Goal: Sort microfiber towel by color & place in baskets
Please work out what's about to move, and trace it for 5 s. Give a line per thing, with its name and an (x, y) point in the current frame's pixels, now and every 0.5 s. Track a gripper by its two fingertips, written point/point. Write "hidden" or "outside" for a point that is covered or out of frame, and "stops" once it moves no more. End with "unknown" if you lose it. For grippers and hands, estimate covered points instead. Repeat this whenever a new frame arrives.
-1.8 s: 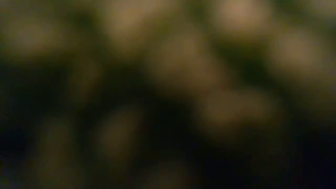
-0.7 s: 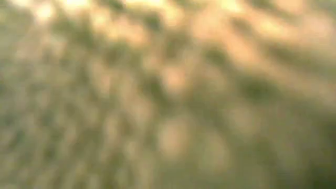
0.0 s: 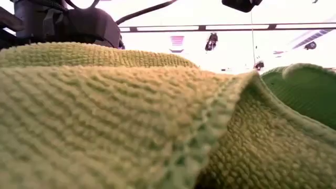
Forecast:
green microfiber towel: (160, 121) (158, 119) (156, 117) (154, 114) (147, 105) (161, 55) (157, 22) (149, 24) (145, 31) (140, 37) (123, 87)
robot's left gripper: (79, 140)/(63, 140) (71, 138)/(70, 138) (57, 113)/(57, 113) (88, 31)/(88, 31) outside outside outside outside outside (132, 2)/(132, 2) (132, 3)/(136, 4)
robot's right gripper: outside/(258, 4) outside/(255, 5) outside/(255, 5) outside/(255, 5) (258, 0)/(250, 9) (258, 0)/(250, 9) outside/(250, 8) outside/(248, 7) outside/(247, 6) stops

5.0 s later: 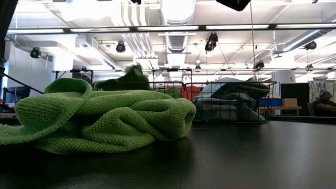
robot's left gripper: (132, 3)/(136, 4) (143, 2)/outside outside outside outside outside outside outside outside (116, 5)/outside (114, 55)/(103, 52)
robot's right gripper: outside/(245, 5) outside/(245, 5) outside/(245, 5) outside/(245, 5) outside/(245, 4) outside/(246, 5) (257, 17)/(250, 22) outside outside outside outside

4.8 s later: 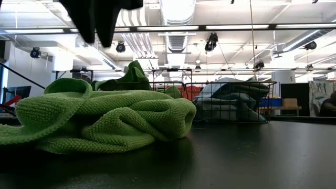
green microfiber towel: (99, 120) (99, 121) (98, 121) (98, 123) (97, 125) (97, 113) (97, 99) (106, 68) (115, 36) (124, 5) (140, 19)
robot's left gripper: (113, 42)/(101, 39) (122, 59)/(112, 55) (118, 88)/(109, 86) (112, 108)/(103, 106) (115, 110)/(107, 107) (108, 110)/(108, 110) (119, 46)/(119, 46) outside outside outside outside

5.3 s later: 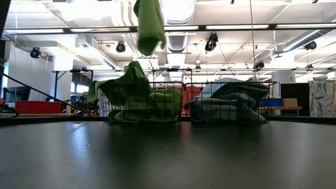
green microfiber towel: (124, 85) (124, 85) (124, 86) (123, 89) (123, 91) stops
green microfiber towel: (150, 16) (146, 19) (146, 27) (140, 38) (138, 52) (142, 68) (145, 81) stops
robot's left gripper: outside outside outside (127, 1)/(134, 2) (128, 17)/(134, 17) (137, 47)/(142, 50) (135, 26)/(141, 26) outside outside (100, 19)/(103, 15) (99, 27)/(99, 19)
robot's right gripper: outside outside outside outside outside outside outside outside outside (232, 9)/(229, 14) (237, 14)/(234, 20)

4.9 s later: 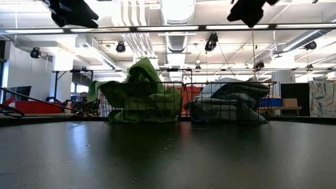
robot's left gripper: (98, 26)/(99, 18) (99, 45)/(96, 40) (91, 59)/(86, 56) (88, 67)/(82, 64) (88, 67)/(82, 64) (88, 68)/(82, 64) (88, 69)/(82, 66) (88, 69)/(82, 66) (88, 68)/(82, 66) (89, 67)/(84, 66) (91, 66)/(88, 65)
robot's right gripper: (234, 11)/(232, 16) (249, 34)/(245, 39) (256, 38)/(251, 43) (261, 55)/(257, 60) (271, 48)/(265, 53) (282, 18)/(275, 23) (290, 17)/(282, 23) (276, 35)/(271, 39) (264, 48)/(262, 51) (258, 60)/(259, 61) (264, 74)/(267, 75)

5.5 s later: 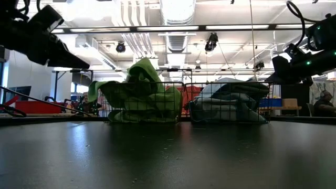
robot's left gripper: (90, 66)/(91, 66) (85, 89)/(86, 89) (85, 90)/(87, 92) (96, 90)/(99, 90) (103, 87)/(105, 86) (102, 87)/(104, 86) (101, 88)/(104, 86) (101, 79)/(104, 76) (96, 54)/(98, 50) (88, 37)/(90, 32) (84, 31)/(85, 26)
robot's right gripper: (265, 81)/(268, 82) (265, 83)/(267, 84) (264, 84)/(267, 84) (264, 82)/(266, 83) (264, 82)/(266, 82) (264, 82)/(266, 82) (264, 82)/(266, 82) (264, 80)/(267, 80) (266, 66)/(269, 67) (269, 58)/(271, 58) (269, 58)/(271, 59)

